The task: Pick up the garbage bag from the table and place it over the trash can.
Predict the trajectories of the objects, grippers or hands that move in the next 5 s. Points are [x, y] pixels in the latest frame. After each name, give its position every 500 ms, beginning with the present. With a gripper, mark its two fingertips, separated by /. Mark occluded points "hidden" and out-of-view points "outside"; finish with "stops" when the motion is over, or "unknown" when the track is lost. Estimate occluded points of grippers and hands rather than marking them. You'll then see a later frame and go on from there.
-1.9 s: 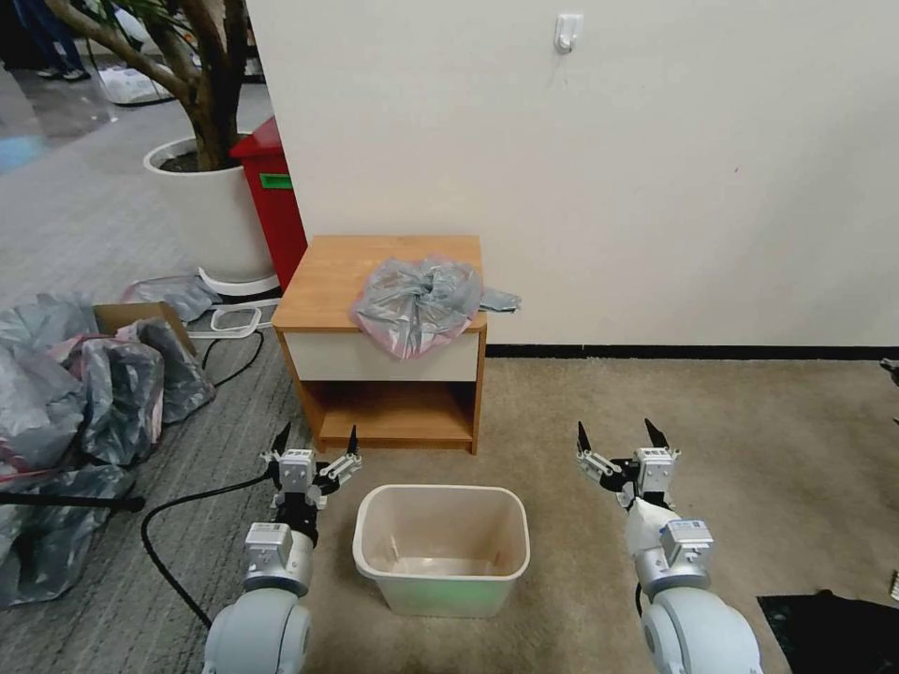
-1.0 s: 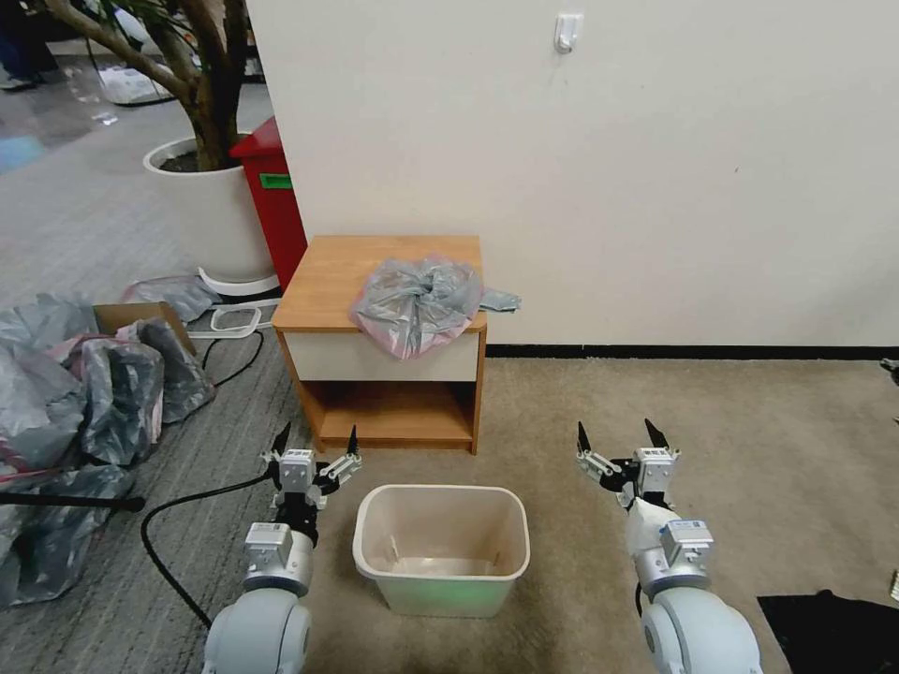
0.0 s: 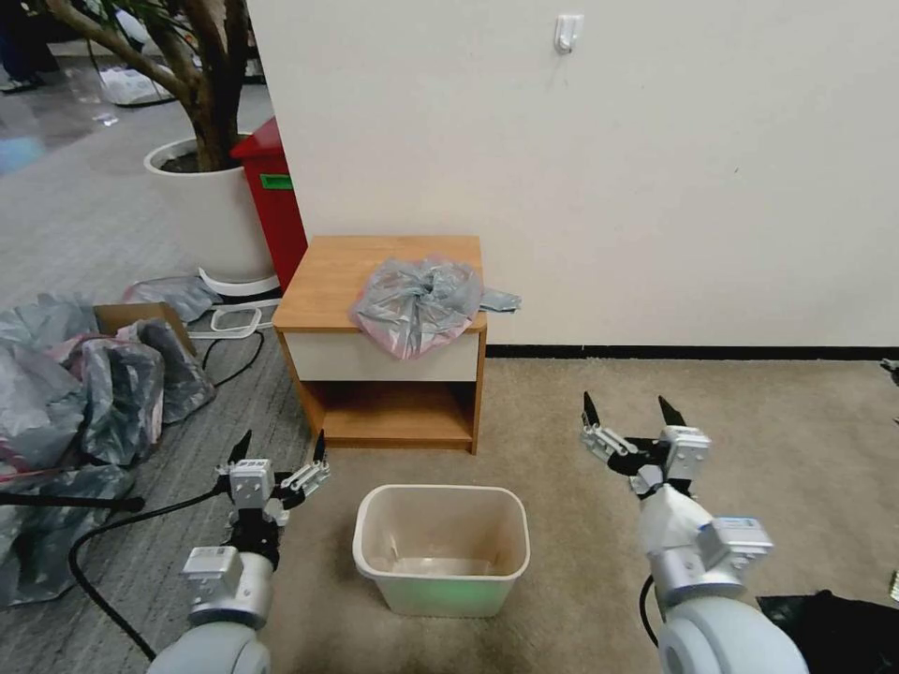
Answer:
gray plastic garbage bag: [420, 303] [420, 303] [420, 303] [420, 303] [419, 303] [410, 317] [389, 405] [385, 529] [375, 541] [370, 548] [372, 549]
robot's left gripper: [252, 432]/[323, 430] [196, 447]/[281, 444] [173, 473]/[261, 466] [162, 475]/[252, 467] [165, 480]/[255, 471] [172, 477]/[261, 470] [179, 463]/[267, 457] [183, 449]/[270, 444] [186, 435]/[273, 430] [229, 467]/[308, 467] [291, 513]/[352, 514]
robot's right gripper: [660, 399]/[587, 394] [630, 411]/[567, 400] [547, 345]/[530, 308] [512, 333]/[505, 295] [510, 310]/[507, 293] [501, 309]/[501, 308] [488, 367]/[488, 367] [477, 490]/[477, 490] [501, 511]/[492, 504] [536, 504]/[504, 480] [552, 513]/[513, 484]

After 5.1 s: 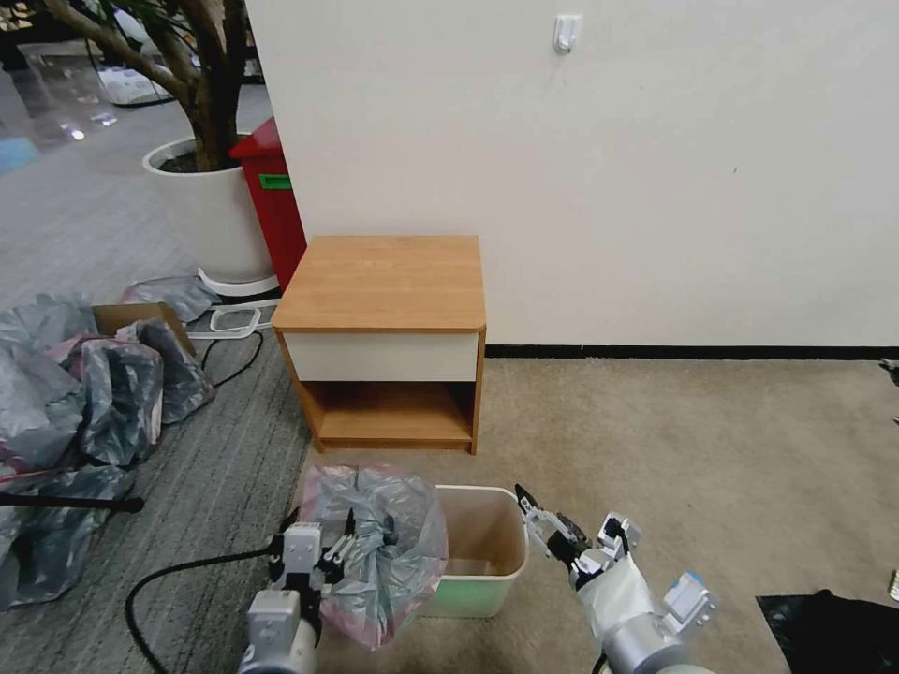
gray plastic garbage bag: [372, 549] [380, 545] [387, 541] [393, 532] [394, 500] [400, 480] [402, 480] [401, 480] [414, 464] [425, 459] [438, 464]
beige plastic trash can: [441, 548] [440, 548] [439, 548] [438, 543] [437, 518] [444, 503] [446, 501] [441, 495] [435, 488] [436, 486] [437, 479]
robot's left gripper: [298, 511]/[353, 511] [327, 504]/[375, 506] [344, 517]/[375, 518] [355, 515]/[368, 515] [356, 465]/[362, 466] [367, 453]/[373, 454] [368, 452]/[375, 454] [363, 456]/[370, 457] [345, 456]/[351, 456] [348, 458]/[354, 458] [352, 451]/[357, 450]
robot's right gripper: [558, 516]/[518, 488] [559, 527]/[517, 500] [559, 527]/[518, 499] [557, 508]/[513, 487] [474, 498]/[423, 499] [456, 475]/[411, 468] [444, 460]/[426, 456] [443, 457]/[442, 457] [493, 413]/[492, 412] [522, 402]/[522, 402] [547, 432]/[546, 432]

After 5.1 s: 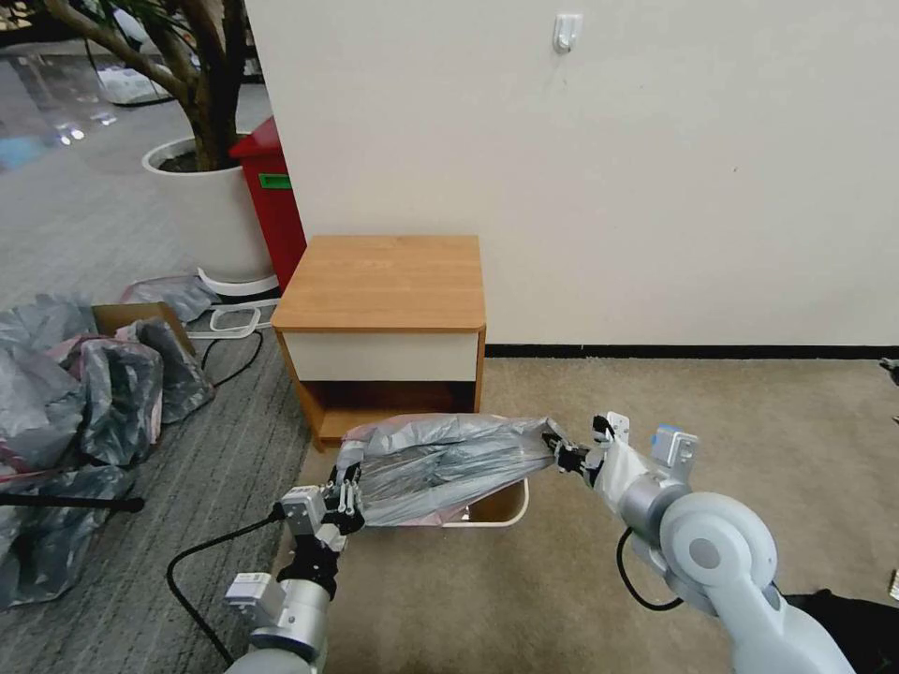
gray plastic garbage bag: [441, 465] [437, 462] [434, 459] [430, 456] [435, 455] [435, 451] [424, 447] [423, 454] [419, 457] [423, 455] [436, 457]
beige plastic trash can: [437, 477] [433, 466] [433, 468] [433, 464] [438, 465] [437, 463] [426, 454] [424, 462] [420, 462] [423, 459] [436, 461]
robot's left gripper: [352, 450]/[357, 449] [348, 445]/[353, 443] [350, 448]/[354, 445] [353, 443]/[356, 440] [355, 441]/[358, 438] [359, 440]/[362, 437] [344, 443]/[347, 440] [340, 446]/[344, 443] [346, 433]/[351, 432] [344, 423]/[350, 422] [362, 421]/[367, 421]
robot's right gripper: [546, 436]/[546, 436] [536, 458]/[536, 458] [521, 450]/[521, 450] [516, 453]/[513, 454] [533, 441]/[530, 442] [536, 445]/[533, 446] [552, 436]/[525, 444] [599, 379]/[547, 391] [458, 401]/[437, 431] [443, 449]/[443, 449] [426, 449]/[426, 450]

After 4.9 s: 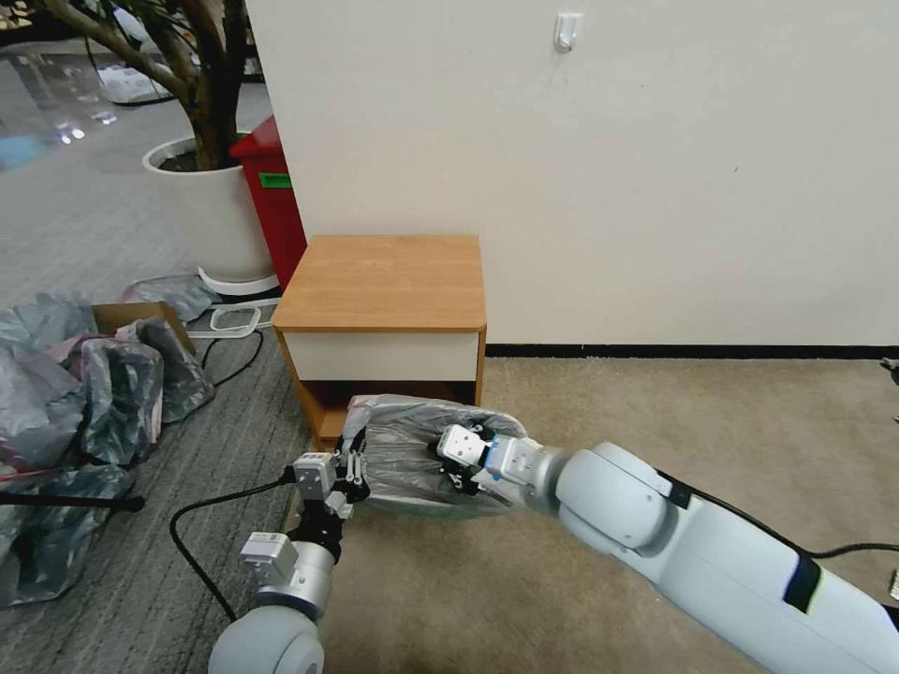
gray plastic garbage bag: [433, 456] [448, 461] [456, 460] [462, 457] [467, 460] [465, 470] [461, 482] [459, 498] [477, 530] [482, 536] [481, 536]
beige plastic trash can: [433, 461] [448, 463] [456, 463] [462, 463] [466, 466] [463, 479] [460, 494] [457, 513] [473, 542] stops
robot's left gripper: [359, 421]/[365, 421] [374, 423]/[379, 423] [382, 424]/[387, 424] [388, 425]/[394, 426] [389, 428]/[395, 428] [376, 441]/[381, 440] [376, 463]/[381, 462] [377, 488]/[381, 487] [396, 513]/[401, 512] [378, 521]/[410, 514] [282, 477]/[354, 475]
robot's right gripper: [430, 448]/[430, 448] [418, 448]/[418, 448] [426, 446]/[426, 447] [425, 454]/[425, 454] [426, 461]/[426, 461] [419, 456]/[419, 457] [436, 442]/[436, 442] [587, 408]/[561, 414] [666, 443]/[597, 439] [685, 442]/[611, 436] [668, 455]/[601, 453]

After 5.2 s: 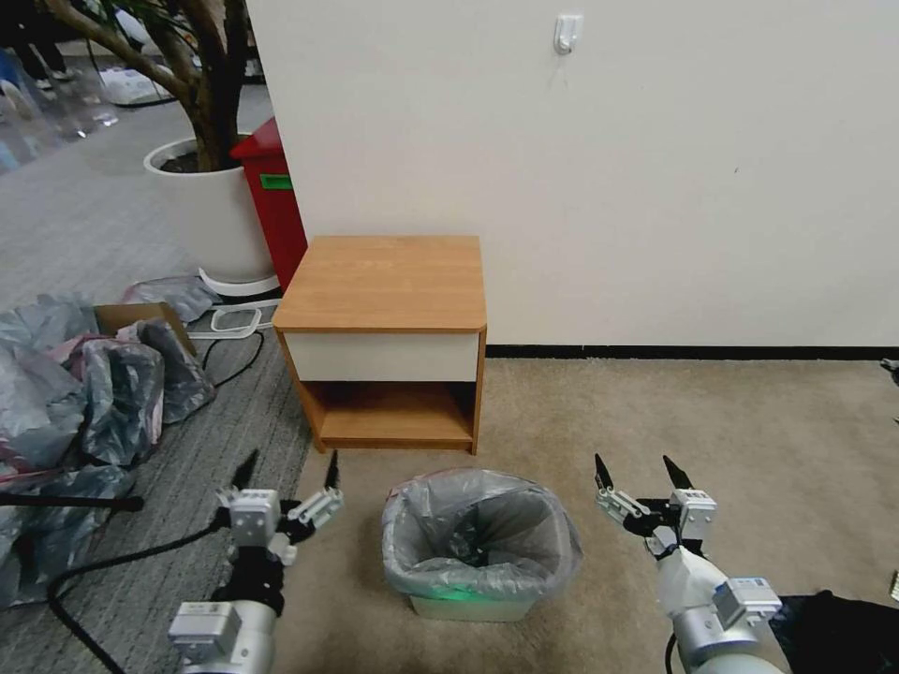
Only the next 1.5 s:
robot's left gripper: [258, 450]/[336, 450] [233, 454]/[316, 455] stops
robot's right gripper: [664, 460]/[598, 457] [683, 473]/[613, 468] stops

